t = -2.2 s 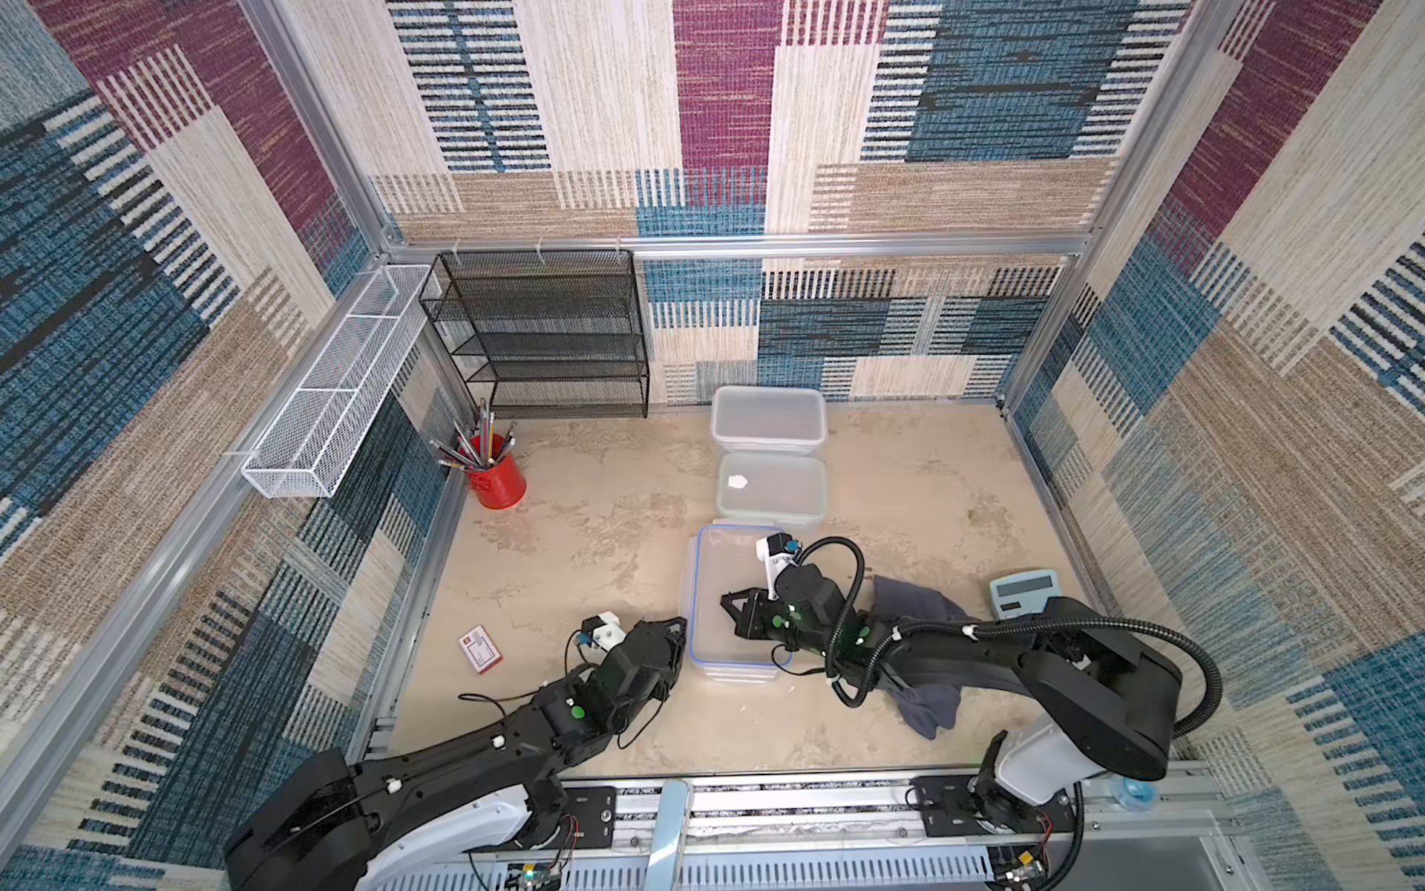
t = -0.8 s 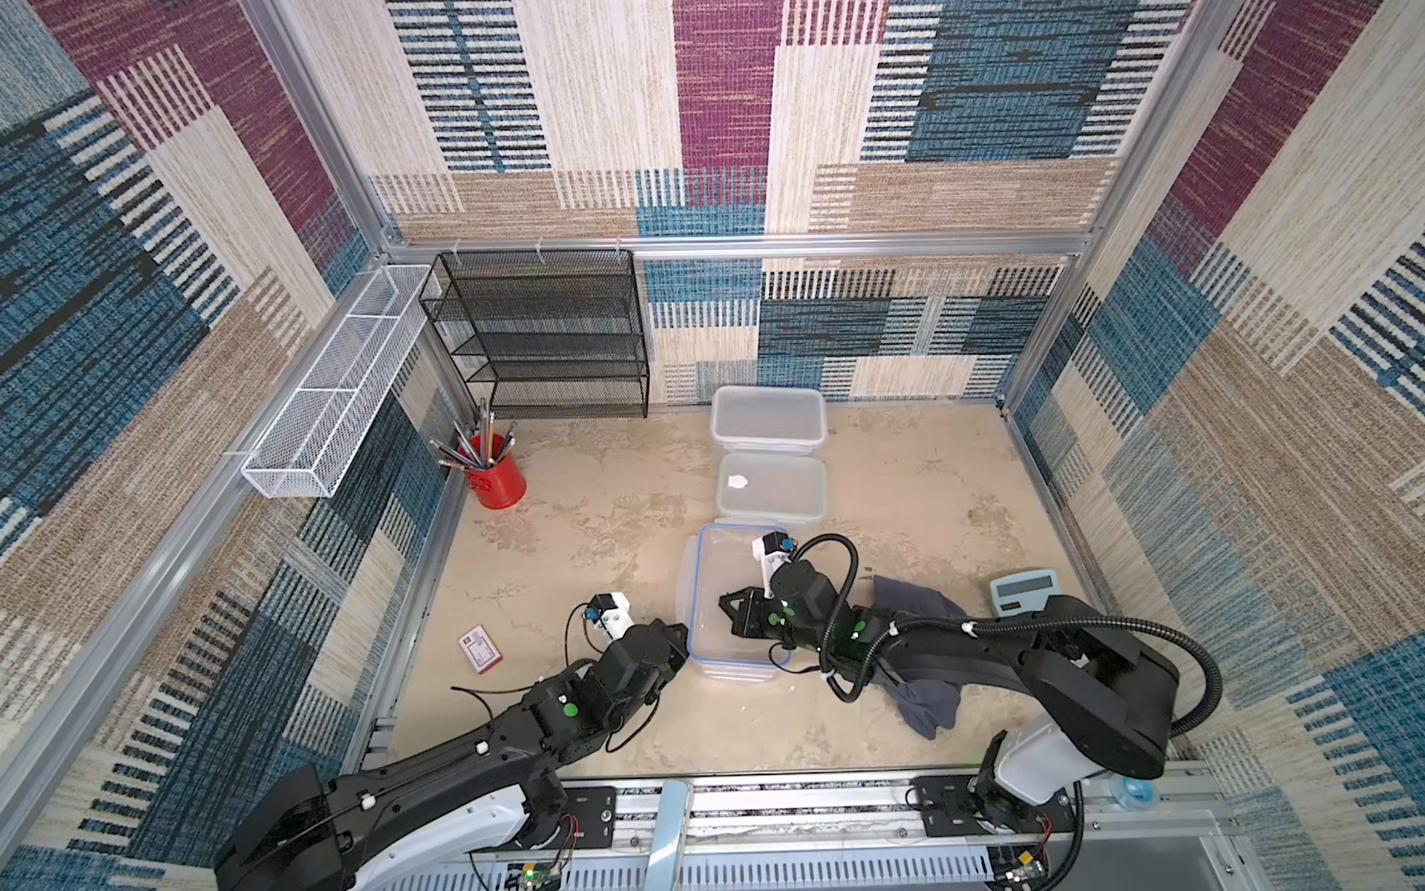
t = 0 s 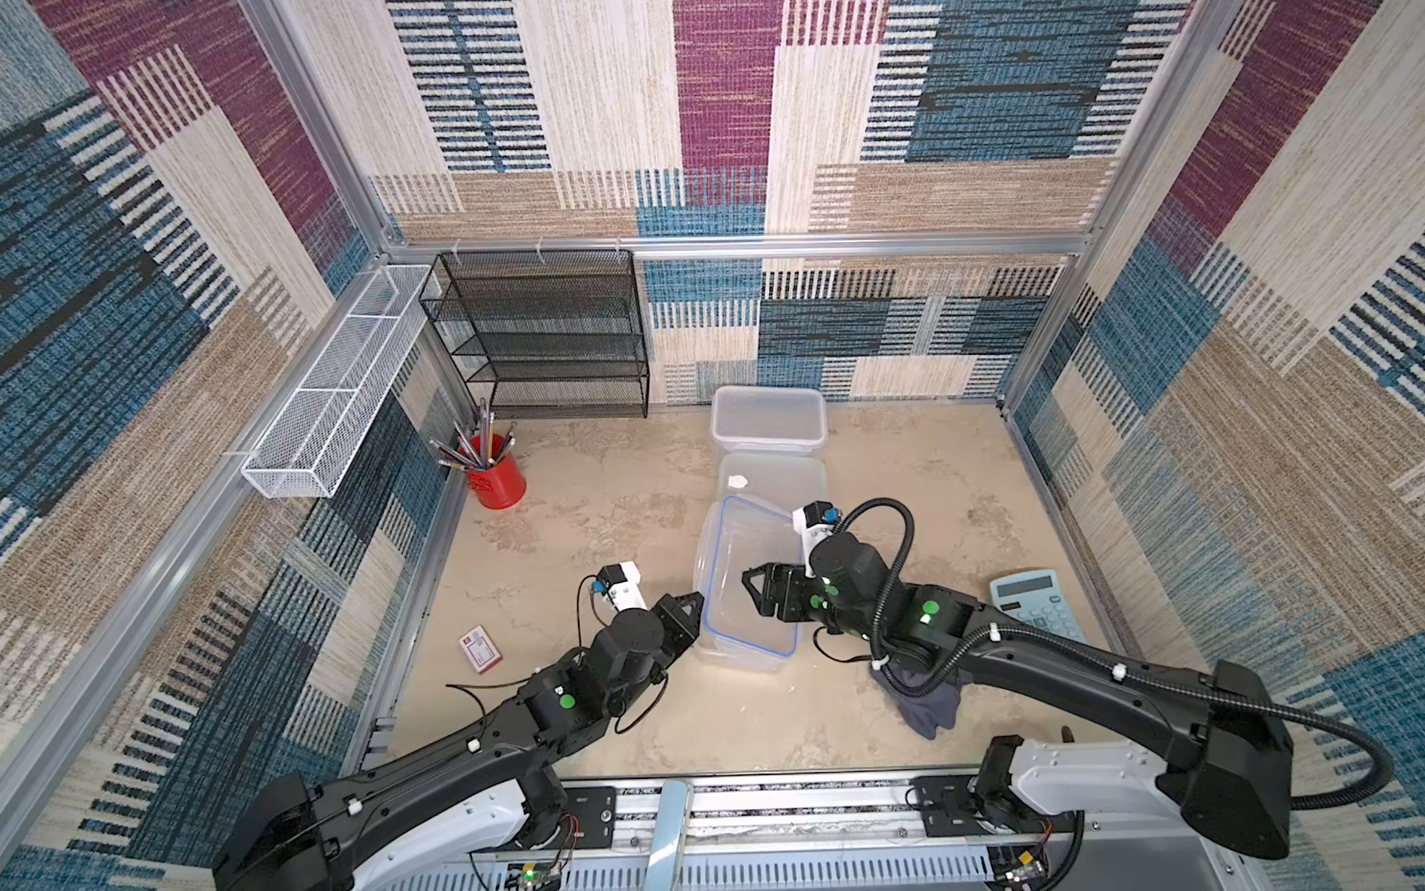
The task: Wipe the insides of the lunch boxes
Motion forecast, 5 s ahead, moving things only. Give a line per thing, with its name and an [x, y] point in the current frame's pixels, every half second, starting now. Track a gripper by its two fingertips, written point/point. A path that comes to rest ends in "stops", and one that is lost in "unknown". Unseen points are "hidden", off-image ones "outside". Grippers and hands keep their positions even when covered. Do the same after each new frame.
clear lid with blue rim: [750, 577] [787, 573] [848, 553] [735, 471] [609, 471] [583, 495] [588, 504] [586, 486] [578, 481] stops
robot's left gripper: [698, 598]/[700, 595] [747, 579]/[749, 577] [803, 565]/[805, 564] [707, 472]/[711, 471] [577, 460]/[582, 460] [590, 500]/[594, 501] [610, 533]/[613, 534] [603, 513]/[606, 514] [591, 511]/[594, 512] [588, 500]/[613, 504] [621, 487]/[653, 488]
robot's right gripper: [745, 576]/[785, 575] [810, 560]/[858, 564] [850, 560]/[896, 571] [876, 549]/[914, 559] [845, 536]/[890, 544] [831, 523]/[879, 531] [823, 518]/[873, 527] [824, 513]/[873, 522] [819, 513]/[868, 522] [831, 516]/[877, 527] [835, 539]/[889, 553]

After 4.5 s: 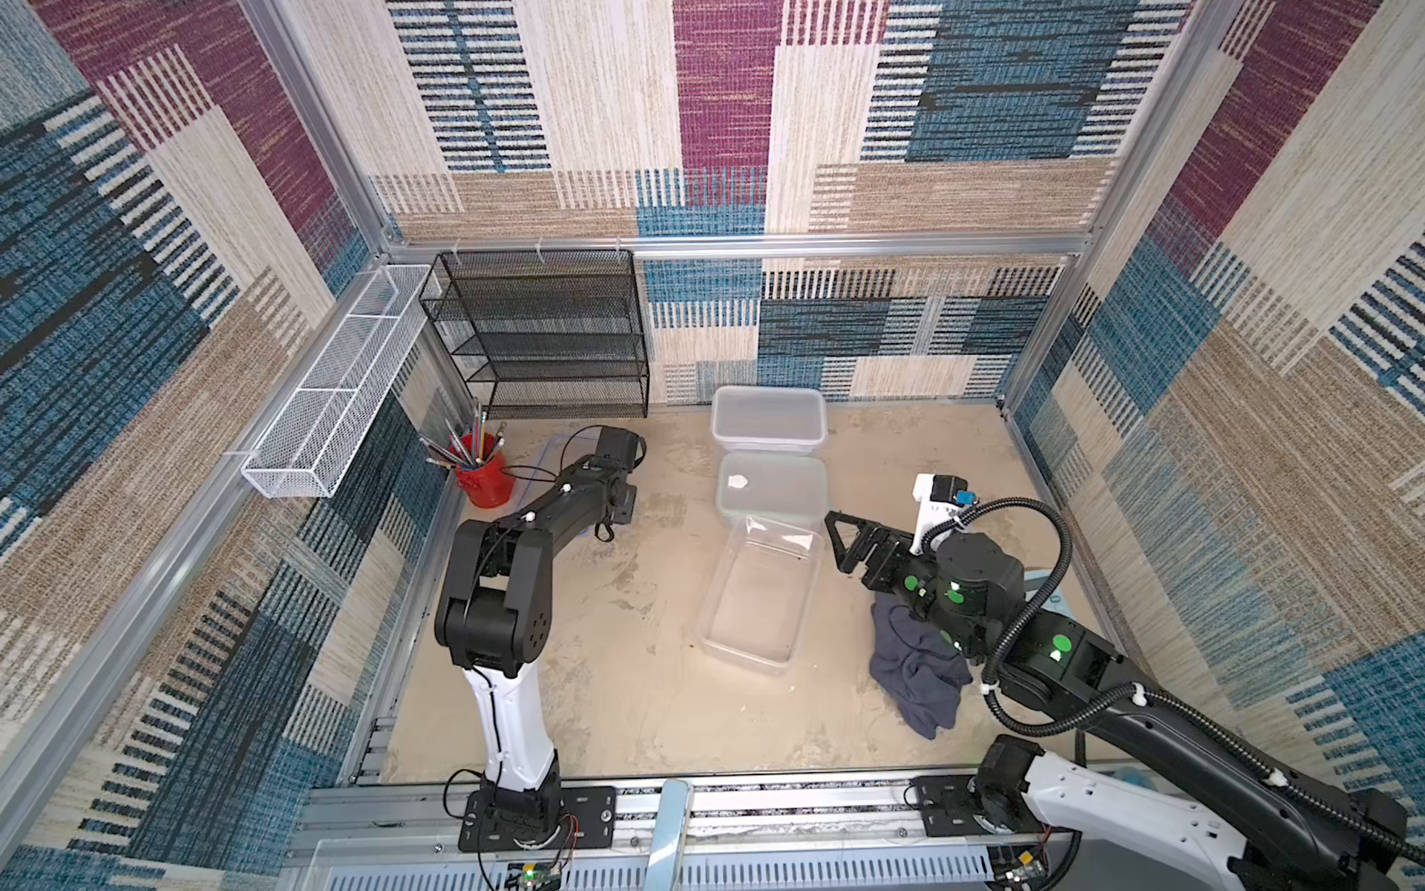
dark blue cloth: [922, 655] [922, 655] [922, 655] [913, 653] [882, 587] [827, 497] [787, 527] [753, 587] [746, 608] [746, 624] [748, 630]
robot's left gripper: [587, 501]/[612, 506] [618, 484]/[649, 485] [682, 539]/[713, 541] [704, 550]/[731, 553] [720, 564]/[730, 566] [723, 572]/[726, 572] [707, 584]/[710, 584] [703, 597]/[707, 596] [708, 604]/[711, 604] [707, 602]/[710, 601] [697, 591]/[701, 591]
robot's right gripper: [830, 516]/[877, 527] [833, 535]/[886, 548] [869, 618]/[928, 631] [879, 643]/[924, 654] [877, 584]/[881, 585] [840, 470]/[843, 470] [759, 518]/[762, 518] [740, 601]/[743, 601] [719, 576]/[723, 576] [718, 619]/[722, 619] [723, 658]/[727, 657]

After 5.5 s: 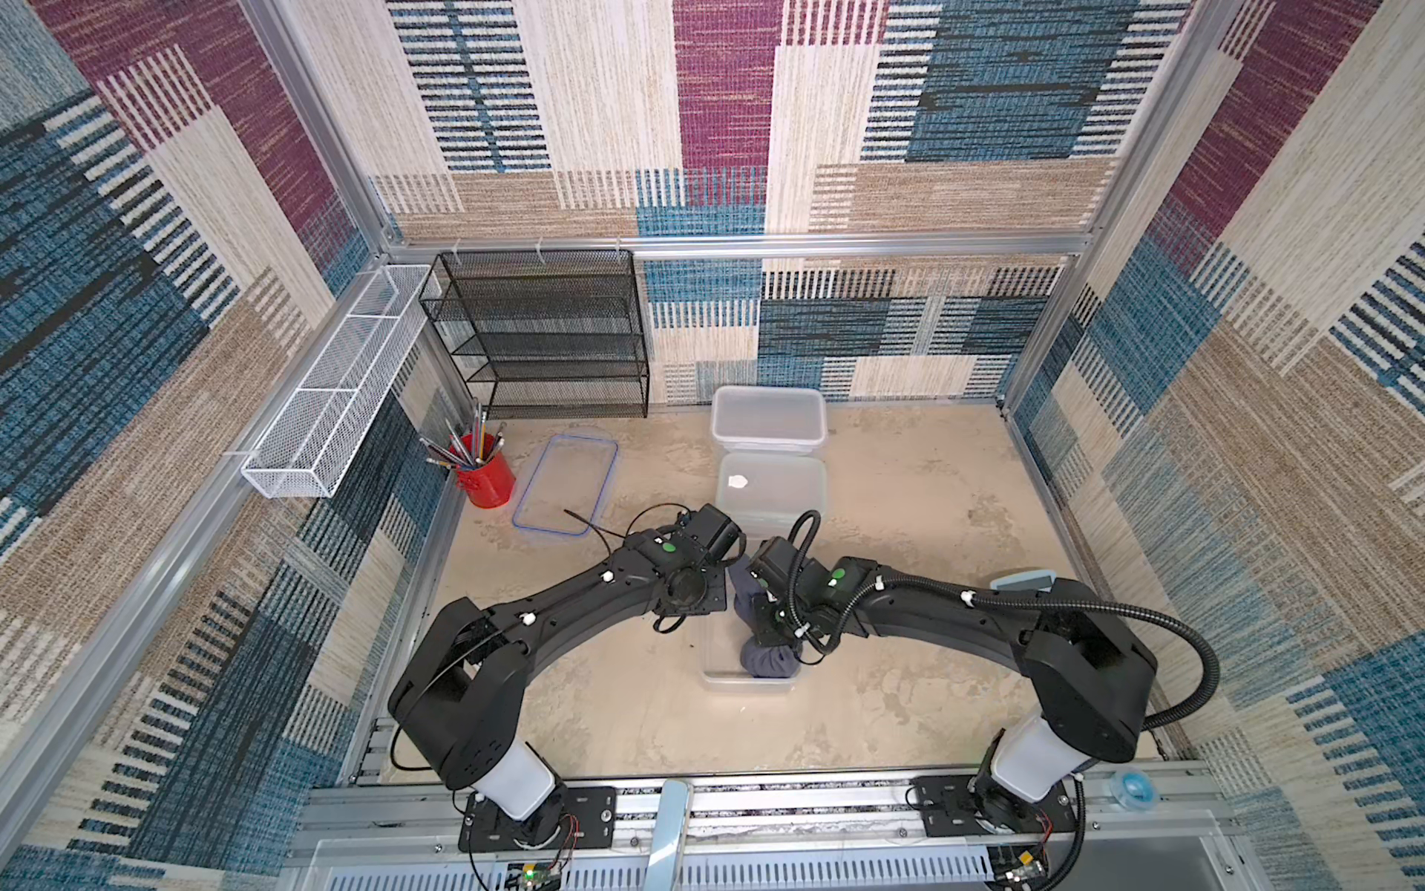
dark blue cloth: [764, 621] [757, 584] [754, 598] [752, 616] [753, 627] [760, 617] [760, 596] [752, 595] [747, 612] [753, 621] [750, 624]
robot's right gripper: [760, 627]/[763, 627] [737, 557]/[740, 557] [716, 578]/[719, 578] [718, 599]/[722, 599] [727, 628]/[731, 627] [756, 639]/[760, 638] [765, 562]/[769, 562] [719, 569]/[722, 569] [714, 597]/[717, 597] [738, 638]/[742, 637] [714, 643]/[717, 642]

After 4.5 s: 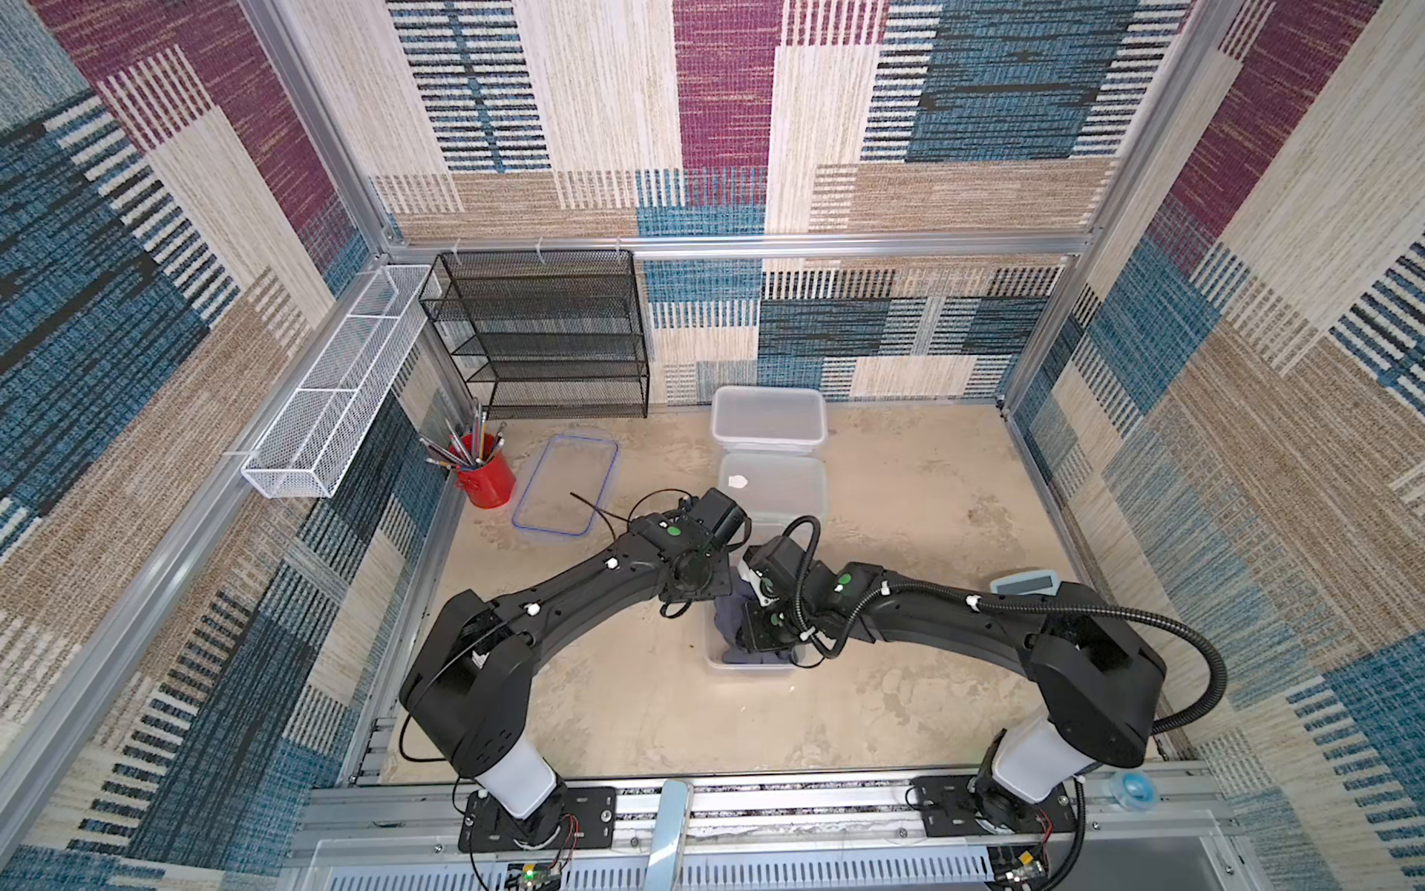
clear rectangular lunch box: [755, 599] [753, 601] [754, 605] [754, 609] [753, 607] [752, 607] [742, 609] [724, 599] [705, 588] [688, 578] [670, 559]
dark blue cloth: [753, 621] [750, 624] [749, 615] [752, 603] [757, 608] [757, 588] [775, 530] [856, 543] [894, 566] stops
robot's left gripper: [702, 585]/[705, 584] [707, 584]/[710, 584] [705, 601]/[708, 601] [703, 599]/[707, 598] [700, 585]/[703, 585] [698, 602]/[700, 602] [694, 600]/[697, 600] [672, 589]/[675, 589] [655, 582]/[658, 582] [647, 579]/[650, 579] [624, 550]/[627, 550]
robot's right gripper: [738, 638]/[742, 637] [714, 643]/[717, 642] [716, 588]/[719, 588] [718, 600]/[722, 600] [745, 641]/[749, 640] [761, 577]/[765, 576] [768, 492]/[772, 492] [864, 532]/[868, 532] [894, 540]/[911, 542] [887, 512]/[947, 512] [893, 518]/[954, 520]

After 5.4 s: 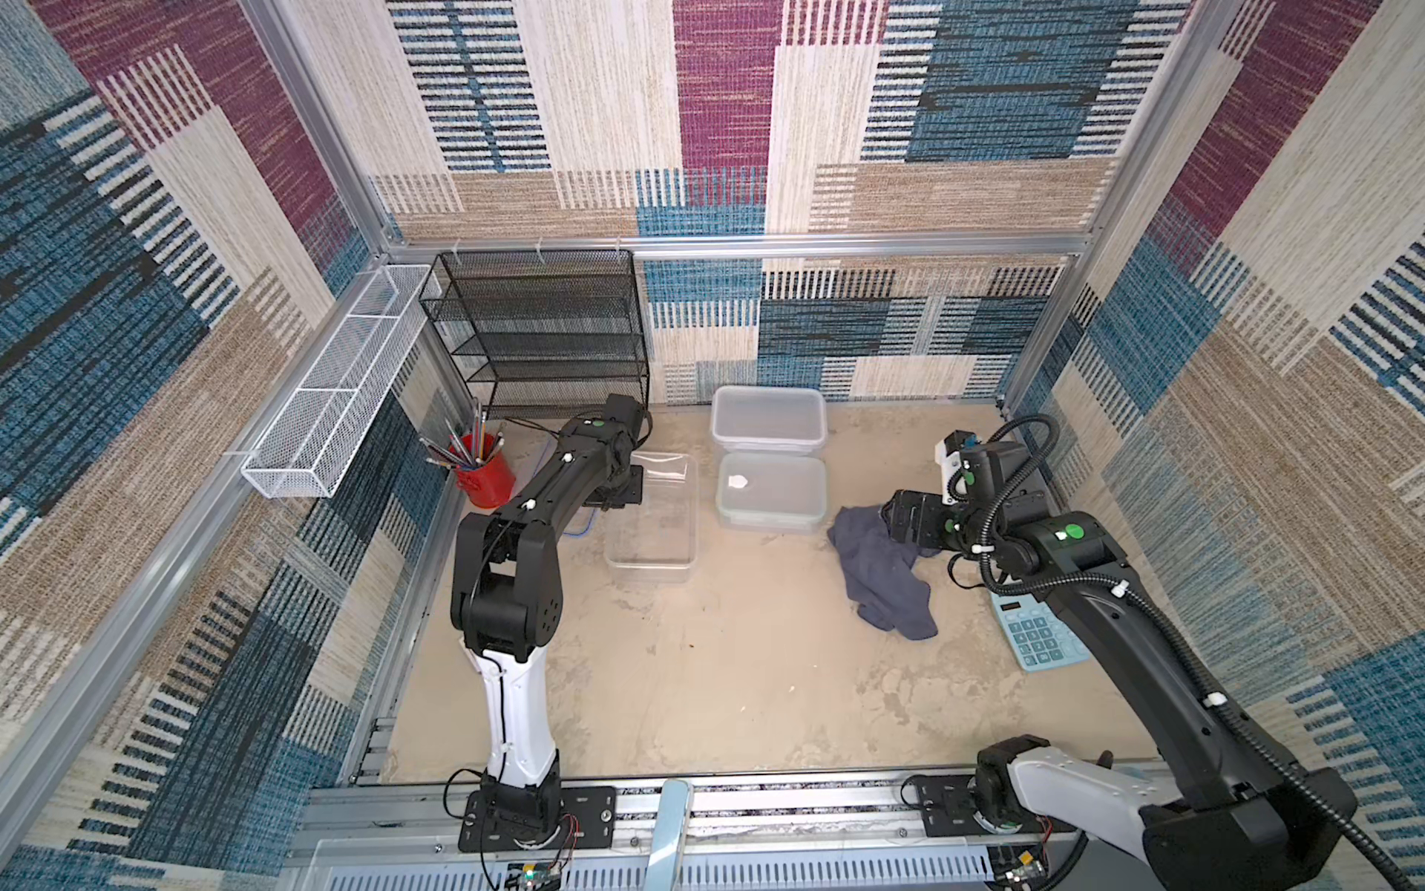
clear rectangular lunch box: [650, 515] [644, 474] stops
lunch box with pale green lid: [773, 490] [773, 490] [773, 490] [773, 490] [773, 490] [773, 490] [773, 490] [771, 491] [763, 501] [766, 521] [768, 535]
robot's left gripper: [611, 501]/[613, 501] [605, 462]/[608, 462] [596, 456]/[601, 457] [590, 438]/[623, 441] [618, 448]/[652, 444] [673, 467]/[705, 461] [700, 475]/[732, 469] [717, 478]/[749, 472] [713, 495]/[744, 490] [712, 526]/[744, 520] [713, 540]/[745, 533]
robot's right gripper: [886, 511]/[944, 516] [884, 502]/[941, 509] [881, 502]/[938, 509] [879, 500]/[934, 508] [859, 503]/[908, 509] [814, 475]/[856, 481] [799, 466]/[841, 473] [791, 483]/[826, 491] [783, 502]/[811, 510] [786, 521]/[817, 530] [787, 517]/[821, 533]

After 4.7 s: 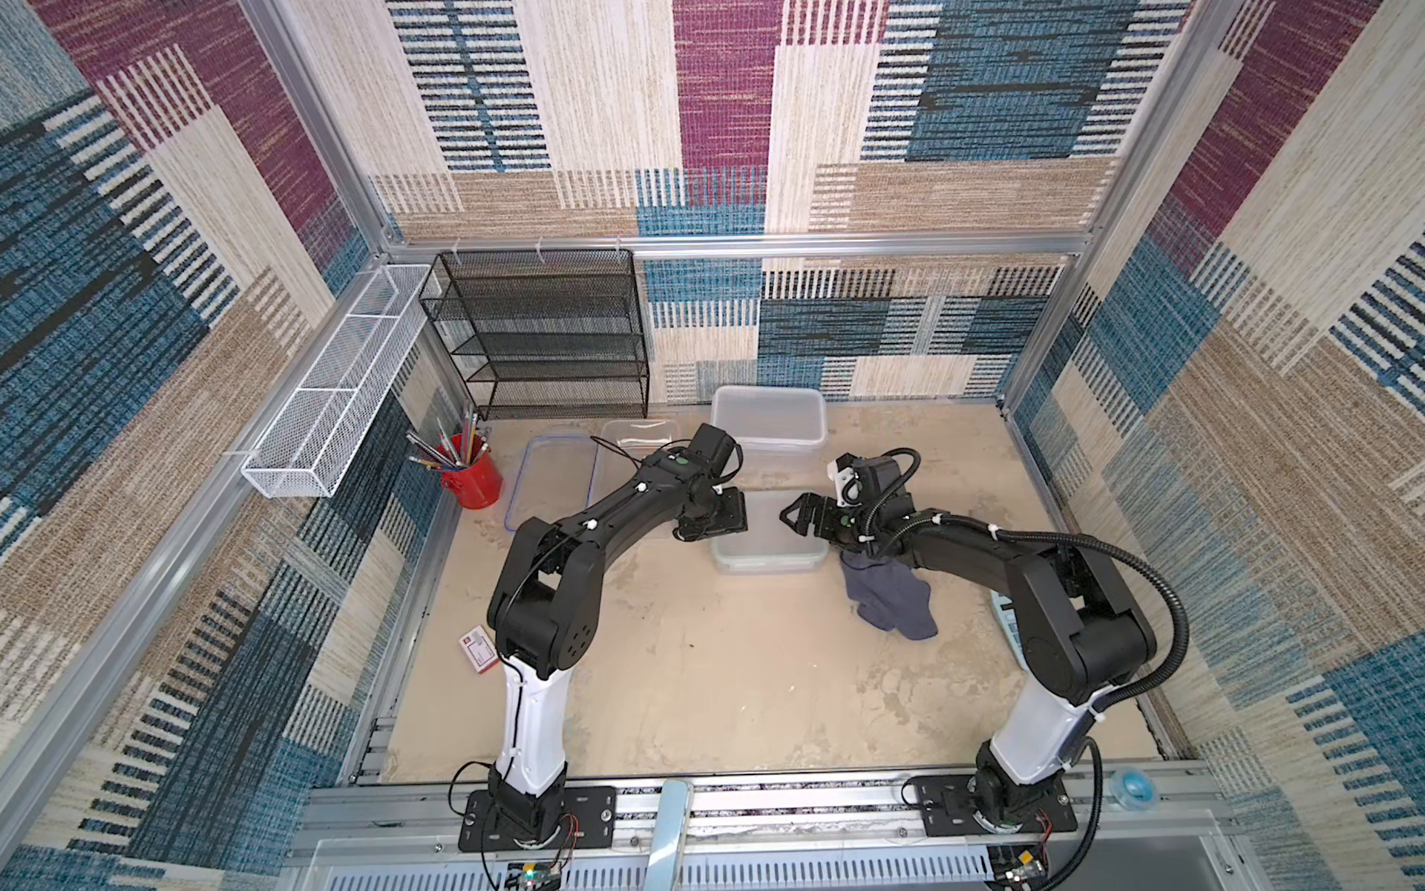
robot's right gripper: [782, 516]/[819, 526] [793, 516]/[823, 538] [805, 521]/[837, 548] [814, 523]/[837, 550] [808, 534]/[822, 559] [812, 529]/[818, 554] [815, 523]/[816, 545] [813, 530]/[813, 545] [814, 534]/[813, 546] [820, 541]/[820, 543] [820, 530]/[818, 543]

